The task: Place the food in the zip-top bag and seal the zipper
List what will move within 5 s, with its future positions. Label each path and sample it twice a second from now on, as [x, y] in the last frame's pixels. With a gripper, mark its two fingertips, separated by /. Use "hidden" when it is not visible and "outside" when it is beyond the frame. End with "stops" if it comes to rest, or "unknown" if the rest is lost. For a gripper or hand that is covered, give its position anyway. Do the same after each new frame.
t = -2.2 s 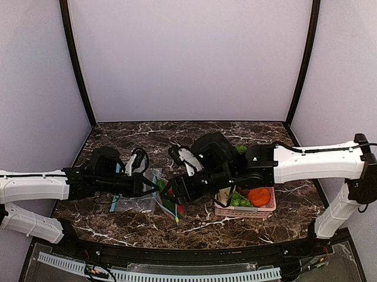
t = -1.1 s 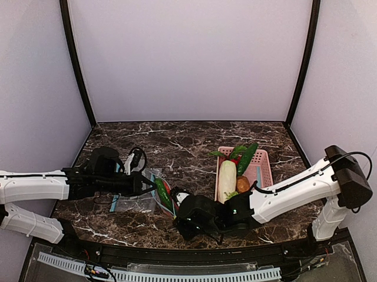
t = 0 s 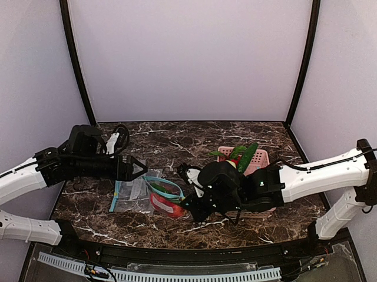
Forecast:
clear zip-top bag with blue zipper: [166, 197] [175, 201] [185, 208] [187, 215] [188, 221] [187, 225] [183, 226] [183, 221] [185, 219] [185, 219] [187, 222]
small green cucumber: [166, 192] [177, 197] [185, 206] [187, 211] [188, 216] [185, 220] [177, 223] [178, 218] [179, 216] [180, 217] [182, 220]
round red fruit: [158, 200] [166, 205] [174, 213] [176, 219] [177, 224] [176, 229] [170, 233] [172, 230] [175, 229] [175, 229] [179, 233]
round red fruit: [174, 209] [185, 212] [194, 219] [197, 225] [198, 231] [197, 234] [194, 234] [197, 227] [199, 224] [200, 224] [201, 227]
left gripper: [147, 169]/[147, 171] [156, 178]/[155, 181] [180, 181]/[181, 204] [188, 193]/[188, 211] [194, 203]/[192, 214] [194, 210]/[192, 216] [188, 213]/[186, 217] [187, 208]/[186, 210] [188, 206]/[187, 208] [188, 206]/[187, 208] [193, 206]/[192, 209]
right gripper: [183, 202]/[181, 204] [191, 200]/[190, 203] [201, 207]/[199, 211] [202, 212]/[201, 215] [203, 215]/[202, 219] [207, 211]/[205, 218] [217, 196]/[212, 209] [215, 196]/[210, 207] [207, 199]/[204, 206] [203, 201]/[201, 205] [203, 203]/[201, 207]

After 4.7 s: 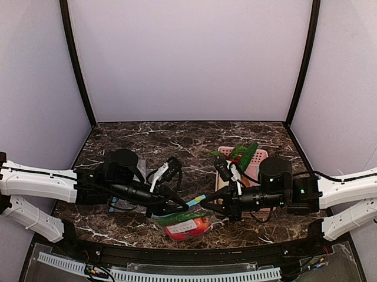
clear zip-top bag with blue zipper: [185, 220] [189, 224] [195, 219] [191, 221] [187, 225] [185, 224] [185, 221] [187, 220] [191, 216] [195, 212] [198, 210]
small green cucumber: [180, 218] [184, 222] [192, 217] [188, 219] [183, 223] [182, 222] [184, 220] [185, 219] [188, 216] [191, 212] [194, 209]
round red fruit: [176, 230] [182, 235] [188, 224] [186, 227] [182, 234] [181, 233] [180, 231] [180, 231] [185, 230] [189, 228] [192, 225]
round red fruit: [200, 224] [202, 229] [205, 225] [204, 226] [202, 227] [202, 226] [202, 223] [203, 220] [207, 216] [211, 213] [214, 210]
left gripper: [188, 207]/[187, 209] [197, 206]/[195, 209] [202, 206]/[200, 210] [201, 206]/[199, 209] [199, 205]/[198, 208] [197, 204]/[196, 207] [195, 204]/[194, 207] [194, 205]/[192, 208] [191, 205]/[190, 208] [188, 206]/[187, 208] [185, 206]/[183, 208]
right gripper: [203, 201]/[201, 204] [203, 204]/[202, 208] [204, 206]/[203, 210] [203, 206]/[201, 211] [202, 206]/[200, 210] [201, 204]/[199, 208] [202, 201]/[200, 204] [205, 197]/[204, 199] [210, 191]/[209, 194] [215, 187]/[214, 189] [219, 184]/[219, 186]

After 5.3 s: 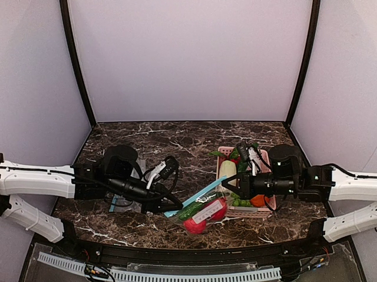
clear zip-top bag with blue zipper: [200, 208] [203, 206] [199, 205] [179, 206] [163, 205] [171, 205] [184, 213] stops
small green cucumber: [196, 207] [198, 206] [195, 204] [179, 205] [168, 206] [177, 205] [190, 214] stops
round red fruit: [194, 224] [195, 222] [191, 220] [172, 220] [155, 219] [161, 216] [174, 221] stops
round red fruit: [217, 209] [219, 208] [213, 207] [186, 205] [162, 202] [169, 200] [181, 203] stops
left gripper: [183, 206]/[181, 208] [179, 205]/[178, 208] [175, 206]/[174, 209] [166, 210]/[165, 213] [160, 214]/[159, 216] [168, 214]/[167, 216] [169, 199]/[168, 201] [142, 169]/[140, 171] [108, 150]/[106, 152] [97, 147]/[95, 150] [92, 147]/[91, 150]
right gripper: [223, 182]/[222, 184] [226, 180]/[225, 183] [227, 180]/[226, 182] [230, 178]/[229, 180] [236, 176]/[235, 178] [237, 178]/[237, 181] [241, 174]/[239, 178] [261, 159]/[257, 166] [286, 149]/[285, 156] [293, 148]/[294, 160] [294, 149]/[295, 164]

